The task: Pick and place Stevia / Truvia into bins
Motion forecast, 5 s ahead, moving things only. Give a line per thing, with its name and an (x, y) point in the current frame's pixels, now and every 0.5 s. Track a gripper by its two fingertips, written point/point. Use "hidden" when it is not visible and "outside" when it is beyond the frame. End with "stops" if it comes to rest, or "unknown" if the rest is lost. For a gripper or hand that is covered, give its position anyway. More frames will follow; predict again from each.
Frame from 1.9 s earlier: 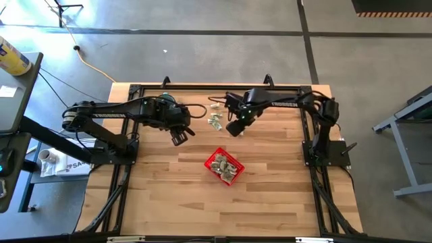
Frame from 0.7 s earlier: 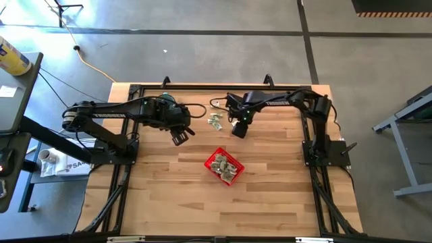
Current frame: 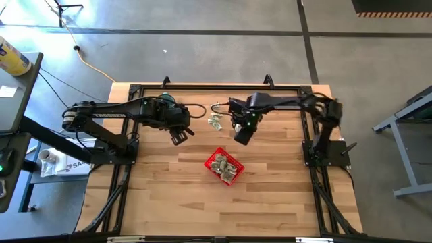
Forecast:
sweetener packet 2: (215, 105) (215, 105) (215, 105) (215, 105) hidden hidden hidden hidden hidden (222, 166) (223, 166)
robot's left gripper: (176, 118)/(181, 126) (177, 118)/(181, 127) (177, 121)/(181, 130) (203, 113)/(207, 119) (209, 102)/(213, 108) (210, 104)/(214, 110) (212, 106)/(213, 108) (213, 114)/(213, 115) (215, 160)/(215, 162) (207, 160)/(207, 168) (185, 132)/(188, 141)
robot's right gripper: (245, 138)/(245, 138) (225, 166)/(226, 165) (240, 146)/(247, 140) (253, 130)/(260, 124) (255, 124)/(262, 119) (255, 124)/(262, 119) (255, 124)/(262, 118) (255, 125)/(262, 119) (275, 131)/(281, 123) (271, 129)/(279, 123) (250, 138)/(256, 131)

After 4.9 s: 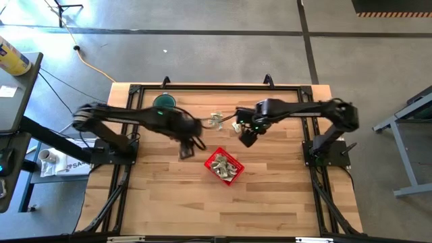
sweetener packet 3: (237, 126) hidden hidden hidden hidden hidden (225, 169) stops
robot's left gripper: (193, 135)/(195, 144) (166, 133)/(171, 140) (168, 133)/(172, 139) (167, 132)/(172, 139) (179, 126)/(183, 134) (203, 116)/(206, 124) (210, 108)/(213, 115) (219, 108)/(222, 115) (214, 110)/(217, 116) (209, 112)/(210, 113) (216, 140)/(216, 142)
robot's right gripper: (252, 136)/(259, 130) (238, 131)/(245, 126) (235, 132)/(241, 128) (228, 135)/(228, 135) (224, 163)/(226, 160) (236, 155)/(247, 146) (245, 153)/(256, 144) (247, 153)/(257, 143) (246, 149)/(256, 139) (246, 148)/(256, 138) (259, 153)/(271, 144)

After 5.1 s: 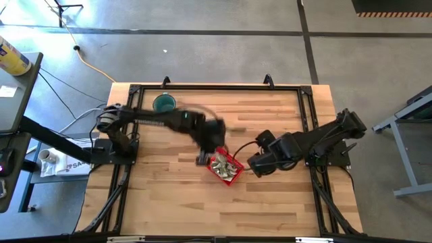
sweetener packet 5: hidden (211, 122) hidden (211, 122) hidden hidden hidden hidden (223, 167) stops
robot's left gripper: (214, 150)/(214, 153) (213, 154)/(214, 158) (204, 118)/(210, 129) (204, 115)/(207, 125) (208, 116)/(210, 124) (201, 124)/(202, 126) (219, 165)/(220, 167) (221, 154)/(224, 163) (199, 133)/(202, 144) (169, 130)/(175, 139) (168, 127)/(174, 135)
robot's right gripper: (260, 155)/(273, 147) (261, 157)/(272, 146) (260, 156)/(271, 145) (257, 147)/(269, 138) (256, 144)/(269, 135) (258, 144)/(270, 135) (262, 158)/(272, 147) (265, 168)/(275, 156) (252, 154)/(263, 145) (218, 129)/(228, 123) (214, 129)/(223, 123)

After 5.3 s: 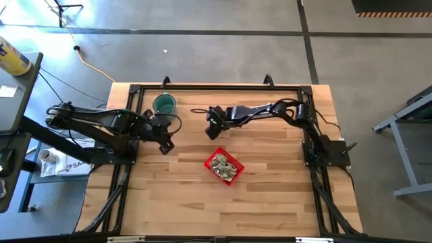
robot's left gripper: (168, 126)/(174, 135) (169, 125)/(175, 133) (187, 135)/(192, 144) (202, 159)/(205, 168) (194, 171)/(193, 183) (189, 130)/(187, 140) (160, 122)/(161, 131) (148, 118)/(151, 124) (147, 119)/(150, 125) (157, 134)/(160, 140) (159, 141)/(162, 147)
robot's right gripper: (216, 129)/(223, 124) (223, 133)/(223, 133) (226, 163)/(228, 162) (236, 176)/(243, 167) (252, 193)/(253, 179) (251, 157)/(247, 147) (271, 147)/(269, 138) (279, 145)/(277, 135) (276, 149)/(274, 139) stops

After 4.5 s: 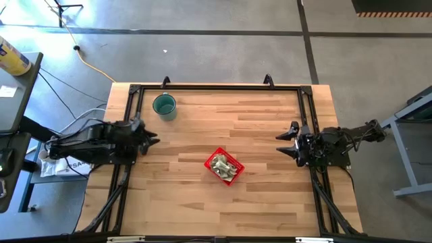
robot's left gripper: (157, 134)/(160, 140) (159, 141)/(162, 147) (160, 123)/(165, 130) (170, 130)/(170, 140) (173, 137)/(172, 148) (173, 138)/(172, 149) (173, 138)/(172, 149) (173, 134)/(173, 144) stops
robot's right gripper: (277, 149)/(275, 138) (276, 152)/(275, 142) (276, 152)/(275, 141) (276, 149)/(275, 139) (274, 146)/(272, 137) (272, 149)/(270, 140) (271, 133)/(272, 124) (269, 135)/(272, 124) (269, 142)/(270, 130) stops

